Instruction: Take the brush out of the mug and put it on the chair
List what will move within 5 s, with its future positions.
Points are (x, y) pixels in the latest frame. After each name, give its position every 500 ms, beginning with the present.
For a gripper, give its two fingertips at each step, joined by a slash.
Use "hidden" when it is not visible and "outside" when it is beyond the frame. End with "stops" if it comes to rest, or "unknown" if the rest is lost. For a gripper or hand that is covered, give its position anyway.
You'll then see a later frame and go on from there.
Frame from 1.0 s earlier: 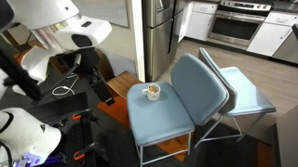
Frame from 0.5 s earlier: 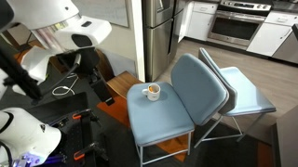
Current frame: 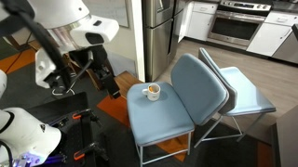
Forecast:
gripper: (118, 96)/(107, 82) (140, 81)/(132, 69) (159, 77)/(155, 65) (164, 73)/(162, 63) (162, 74)/(161, 64) (161, 78)/(160, 69) (159, 83)/(159, 75) (155, 86)/(156, 80) (153, 88)/(155, 83) (154, 90)/(156, 86) (152, 92)/(154, 87)

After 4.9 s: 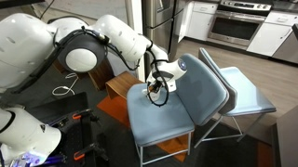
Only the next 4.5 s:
orange and white brush: (153, 92) (153, 92) (154, 91) (155, 90) (156, 86) (156, 85) (156, 90) (160, 103) (163, 106) (165, 108)
gripper: (152, 91)/(154, 87) (151, 90)/(152, 87) (151, 90)/(151, 87) (154, 87)/(154, 84) (155, 81)/(156, 79) (154, 79)/(155, 77) (154, 86)/(155, 83) (159, 97)/(160, 95) (167, 97)/(169, 95) (168, 99)/(172, 95)

